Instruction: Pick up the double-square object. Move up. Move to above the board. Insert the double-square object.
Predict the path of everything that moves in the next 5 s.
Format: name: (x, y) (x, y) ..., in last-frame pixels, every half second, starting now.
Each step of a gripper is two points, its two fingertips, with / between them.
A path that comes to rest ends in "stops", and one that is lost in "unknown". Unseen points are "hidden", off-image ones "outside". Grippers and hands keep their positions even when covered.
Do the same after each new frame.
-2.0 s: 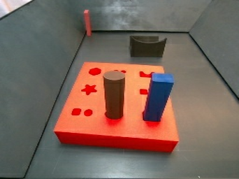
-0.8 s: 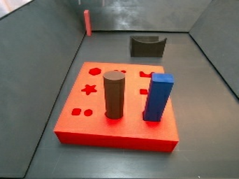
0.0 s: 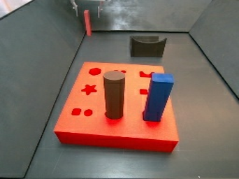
red double-square peg: (88, 23) (88, 23) (87, 23) (87, 17) (86, 10) (83, 3) (83, 0) hidden hidden hidden hidden
gripper: (98, 17)/(80, 16) (93, 18)/(85, 18) (93, 18)/(84, 18) (92, 13)/(83, 13) (91, 5)/(82, 4) outside outside outside outside stops

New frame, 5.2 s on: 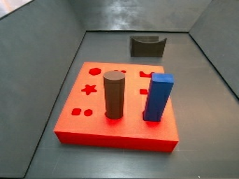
red double-square peg: hidden hidden hidden hidden hidden hidden hidden hidden (103, 0) (112, 0) (121, 6)

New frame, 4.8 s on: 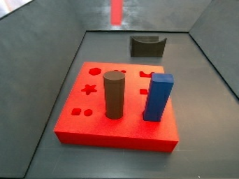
red double-square peg: (117, 0) (126, 14) (135, 28) (143, 40) (145, 47) (148, 54) (150, 62) (148, 70) (151, 73) (154, 71) (152, 74)
gripper: outside (153, 5)/(130, 4) (156, 24)/(137, 20) (156, 38)/(142, 31) (156, 55)/(148, 45) (155, 59)/(151, 48) (154, 63)/(154, 52) (152, 74)/(152, 63) (158, 77)/(156, 65) (160, 71)/(158, 61) (159, 74)/(158, 63)

